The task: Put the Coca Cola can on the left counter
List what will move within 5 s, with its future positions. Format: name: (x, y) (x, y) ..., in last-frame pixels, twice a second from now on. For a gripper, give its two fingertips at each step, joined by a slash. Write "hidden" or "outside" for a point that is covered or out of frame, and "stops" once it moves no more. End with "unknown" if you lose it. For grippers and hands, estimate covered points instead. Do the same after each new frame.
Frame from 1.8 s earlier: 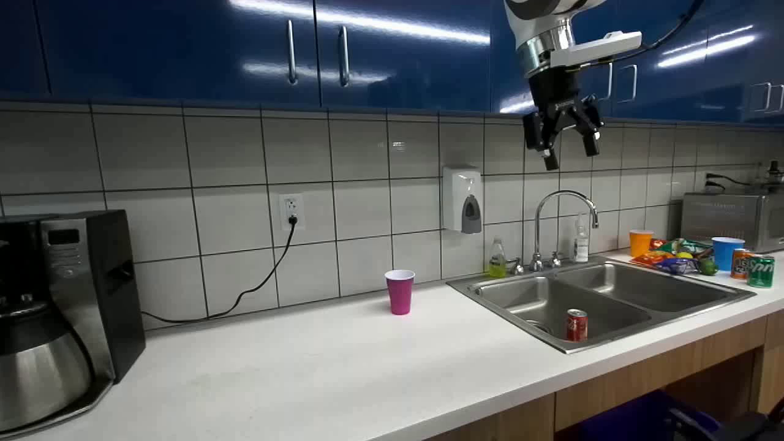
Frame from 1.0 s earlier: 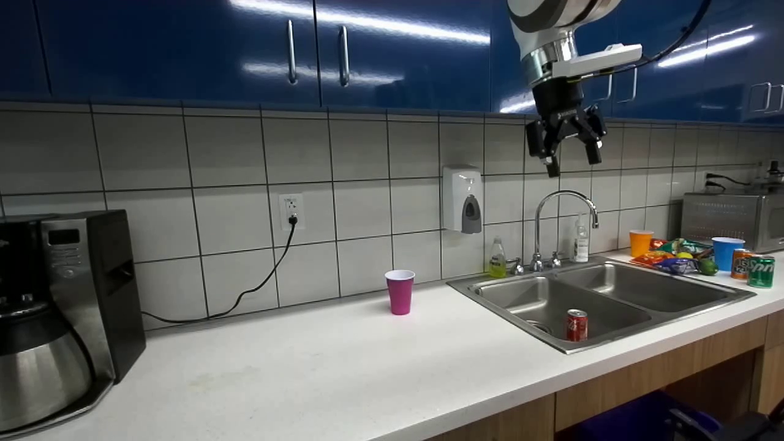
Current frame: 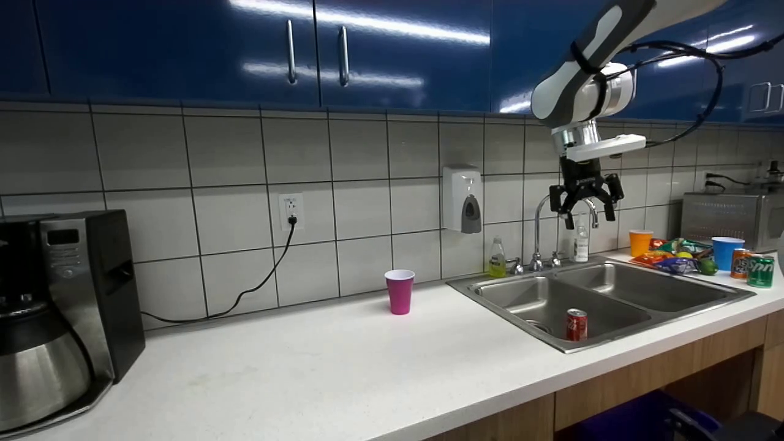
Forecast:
gripper: (609, 220)/(573, 229) (617, 243)/(582, 251) (618, 271)/(584, 279) (615, 287)/(582, 294) (609, 293)/(578, 299) (602, 298)/(573, 305) (600, 306)/(571, 313) (599, 313)/(570, 320) (597, 317)/(569, 325) (594, 320)/(566, 327) (589, 319)/(563, 326)

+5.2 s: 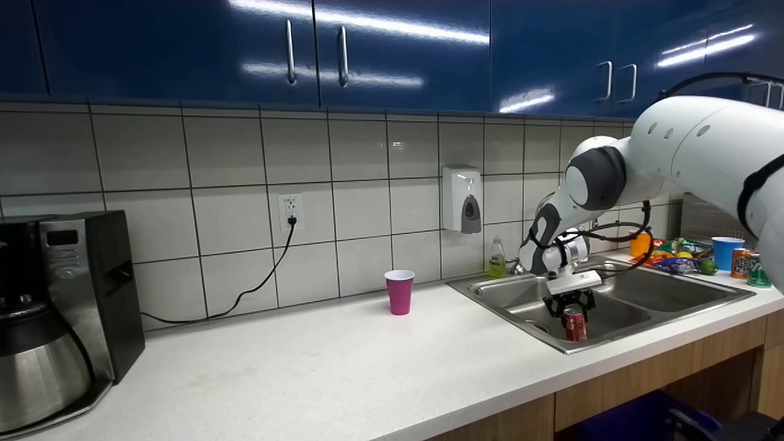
red Coca-Cola can: (575, 325) (573, 323) (566, 310) (561, 291) (562, 279) (575, 279) (584, 278) (587, 278) (569, 282) (551, 291) (534, 301)
gripper: (586, 321)/(566, 326) (584, 321)/(565, 325) (577, 305)/(558, 310) (571, 285)/(552, 289) (572, 275)/(552, 279) (586, 274)/(565, 279) (597, 271)/(574, 276) (600, 270)/(576, 275) (583, 274)/(560, 280) (556, 283)/(534, 289) (542, 293)/(521, 300)

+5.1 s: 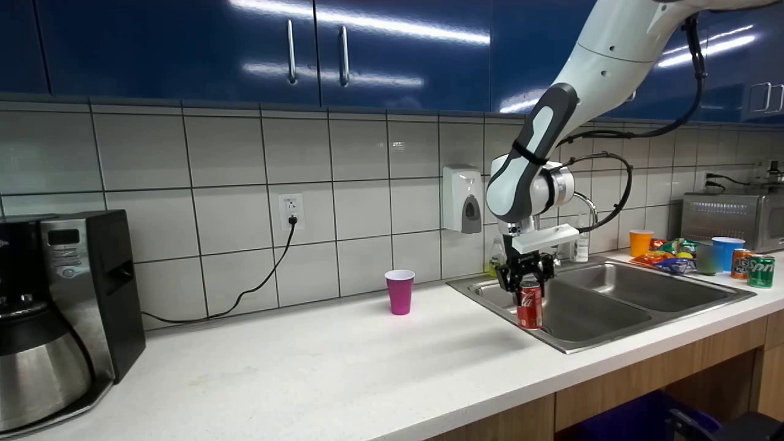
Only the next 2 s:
red Coca-Cola can: (529, 304) (523, 318) stops
gripper: (539, 296)/(519, 303) (534, 309)/(514, 317) (531, 313)/(512, 321) (535, 309)/(506, 320) (528, 295)/(500, 306)

